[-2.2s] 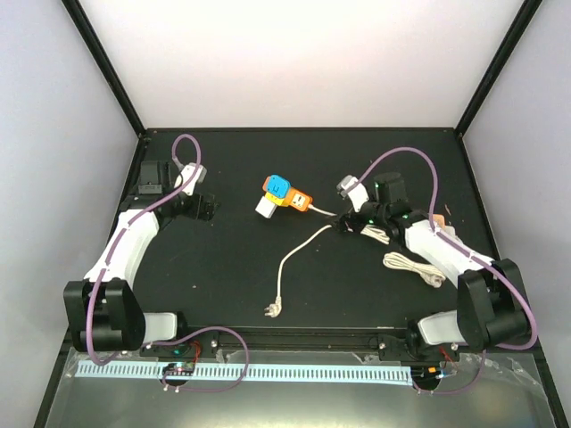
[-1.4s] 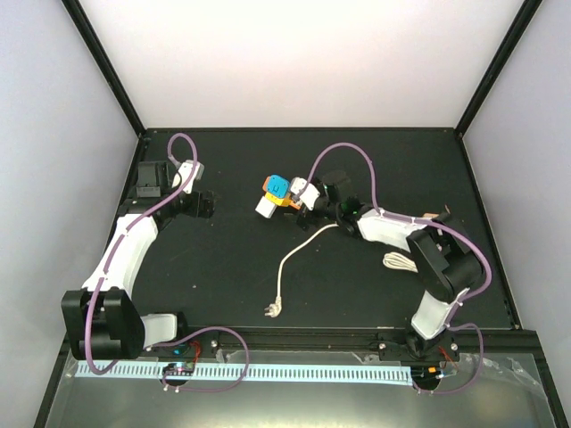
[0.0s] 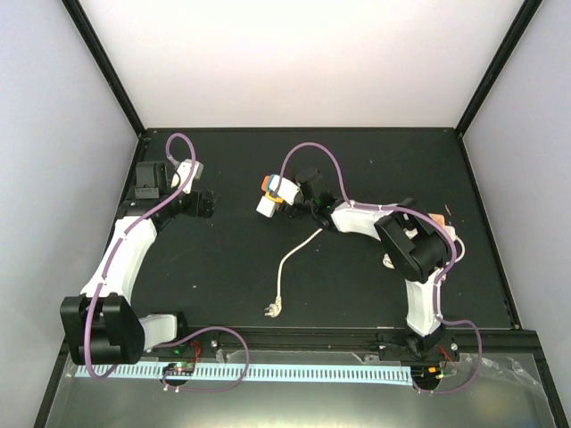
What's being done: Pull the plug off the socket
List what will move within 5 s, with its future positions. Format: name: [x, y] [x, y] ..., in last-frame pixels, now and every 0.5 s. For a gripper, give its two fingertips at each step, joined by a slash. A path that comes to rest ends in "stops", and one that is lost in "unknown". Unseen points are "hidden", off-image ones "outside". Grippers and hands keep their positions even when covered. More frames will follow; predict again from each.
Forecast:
white plug adapter: [267, 206] [264, 206] [259, 210] [256, 212] [256, 209] [256, 208] [256, 208] [257, 207] [257, 207] [256, 210] [255, 213]
yellow cube socket: [278, 194] [274, 193] [270, 196] [268, 197] [270, 195] [270, 195] [271, 196] [272, 196] [273, 197] [273, 201] [272, 204]
orange power strip: [285, 194] [282, 195] [277, 201] [275, 206] [276, 206] [276, 206] [276, 206] [278, 205] [279, 204] [278, 208] [276, 212]
robot's left gripper: [192, 190]/[220, 198] [192, 190]/[220, 198] [195, 193]/[222, 203] [220, 205]/[240, 223] [237, 217]/[253, 234] [245, 212]/[259, 222] [246, 212]/[258, 220] [246, 212]/[258, 220] [247, 211]/[258, 219] [245, 212]/[256, 221] [244, 216]/[253, 226]
robot's right gripper: [278, 203]/[287, 182] [277, 202]/[286, 183] [271, 206]/[282, 191] [271, 205]/[283, 193] [271, 203]/[283, 192] [271, 203]/[283, 192] [274, 213]/[288, 200] [274, 216]/[288, 200] [274, 212]/[292, 196] [276, 213]/[293, 193] [269, 218]/[285, 199]

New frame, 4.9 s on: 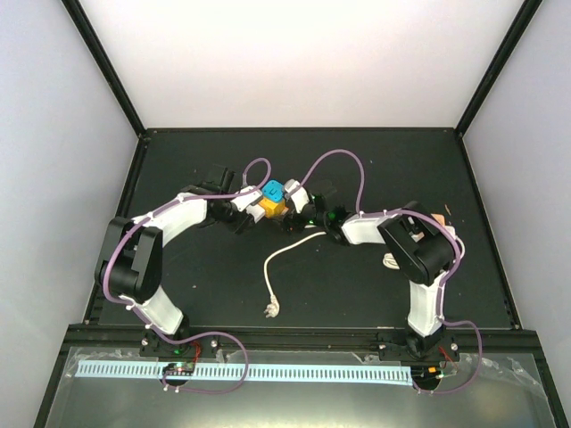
white plug adapter: [255, 213] [255, 214] [255, 216] [257, 216] [256, 217] [252, 218] [241, 220] [212, 187] [194, 175] [189, 179] [188, 180]
robot's left gripper: [244, 216]/[253, 226] [244, 216]/[254, 227] [244, 219]/[254, 229] [246, 214]/[260, 228] [250, 214]/[260, 224] [246, 218]/[256, 228] [235, 221]/[246, 230] [200, 184]/[213, 189] [184, 177]/[197, 180] [180, 180]/[193, 183] [175, 182]/[199, 187]
robot's right gripper: [270, 219]/[286, 199] [266, 212]/[282, 195] [267, 212]/[279, 199] [269, 215]/[282, 202] [269, 214]/[282, 201] [270, 211]/[284, 200] [271, 211]/[284, 199] [270, 211]/[284, 199] [269, 213]/[282, 200] [267, 215]/[279, 201] [265, 220]/[275, 205]

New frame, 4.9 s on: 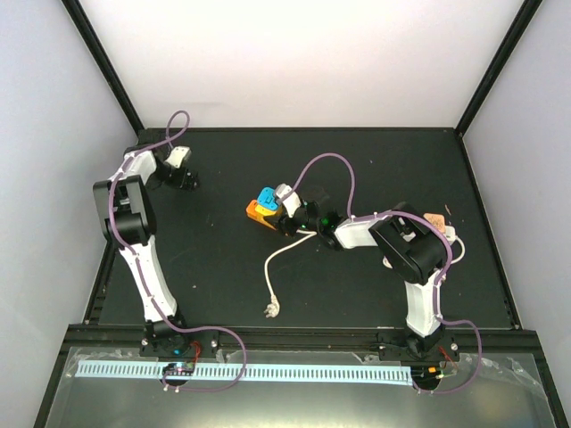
blue plug adapter: [269, 199] [265, 203] [262, 207] [259, 211] [258, 214] [258, 218] [258, 219] [258, 217] [257, 212] [255, 211] [251, 211]
yellow cube socket: [266, 208] [263, 213] [260, 218] [258, 224] stops
orange power strip: [271, 219] [267, 223] [264, 226] [261, 230] stops
robot's left gripper: [175, 181]/[198, 186] [202, 178]/[216, 186] [239, 202]/[245, 211] [252, 205]/[256, 213] [253, 213]/[255, 220] [252, 215]/[254, 226] [256, 215]/[256, 226] [258, 217]/[258, 224] [258, 212]/[258, 217] [255, 211]/[255, 217] [250, 210]/[250, 215]
robot's right gripper: [265, 219]/[276, 205] [262, 229]/[268, 211] [260, 233]/[264, 215] [261, 233]/[264, 216] [261, 234]/[263, 217] [261, 235]/[263, 217] [261, 235]/[263, 217] [261, 235]/[263, 217] [260, 235]/[262, 218] [260, 235]/[262, 218] [267, 250]/[271, 226]

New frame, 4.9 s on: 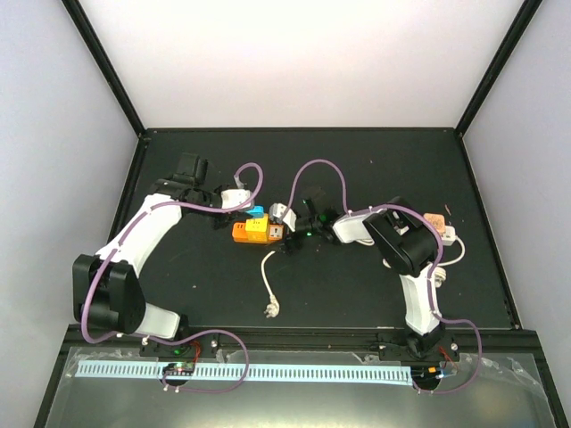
blue plug adapter: [252, 211] [247, 210] [251, 221] [261, 229] [266, 231] [269, 219] [275, 187] [276, 181] [275, 182] [273, 185] [272, 185]
robot's left gripper: [251, 211]/[251, 216] [245, 209]/[246, 215] [249, 219]/[249, 225] [264, 230]/[263, 236] [268, 229]/[268, 235] [260, 198]/[266, 233] [248, 176]/[263, 212] [256, 165]/[272, 197] [263, 170]/[275, 202] [262, 169]/[273, 198] [262, 171]/[271, 195]
robot's right gripper: [266, 247]/[269, 224] [266, 239]/[270, 212] [275, 233]/[276, 208] [274, 236]/[273, 217] [272, 232]/[272, 227] [274, 223]/[274, 219] [285, 184]/[285, 182] [285, 175]/[284, 173] [284, 178]/[284, 177] [281, 183]/[281, 181] [279, 185]/[279, 183]

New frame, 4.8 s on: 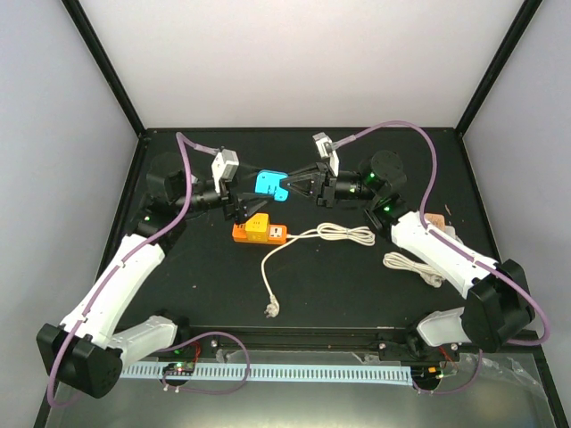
blue plug adapter: [272, 185] [270, 185] [269, 189] [267, 195] [266, 201] [254, 199] [218, 196] [198, 200] hidden hidden hidden
robot's left gripper: [261, 171]/[271, 196] [261, 172]/[269, 193] [256, 173]/[265, 194] [258, 191]/[259, 203] [258, 200]/[258, 204] [249, 194]/[250, 198] [212, 186]/[216, 190] [182, 195]/[186, 199] [174, 199]/[178, 203] [171, 200]/[177, 205] [176, 197]/[195, 214]
robot's right gripper: [280, 184]/[279, 182] [278, 186]/[277, 184] [274, 190]/[274, 188] [273, 203]/[273, 200] [273, 205]/[273, 202] [278, 211]/[276, 185] [293, 195]/[304, 171] [306, 196]/[323, 173] [308, 204]/[325, 181] [307, 211]/[322, 187] [306, 218]/[319, 195]

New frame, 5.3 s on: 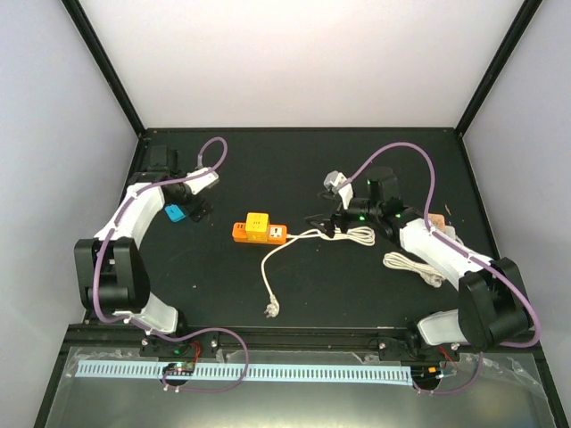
robot's left gripper: [193, 188]/[212, 211] [224, 202]/[229, 229] [245, 206]/[244, 234] [256, 210]/[254, 236] [258, 218]/[256, 236] [258, 219]/[255, 237] [258, 219]/[255, 238] [258, 220]/[255, 243] [256, 220]/[254, 239] stops
robot's right gripper: [306, 220]/[319, 196] [306, 228]/[317, 203] [287, 248]/[296, 222] [280, 243]/[289, 217] [277, 249]/[284, 223] [272, 245]/[279, 222] [271, 244]/[275, 229] [271, 244]/[274, 229] [268, 243]/[272, 228] [267, 242]/[270, 228] [264, 242]/[267, 228]

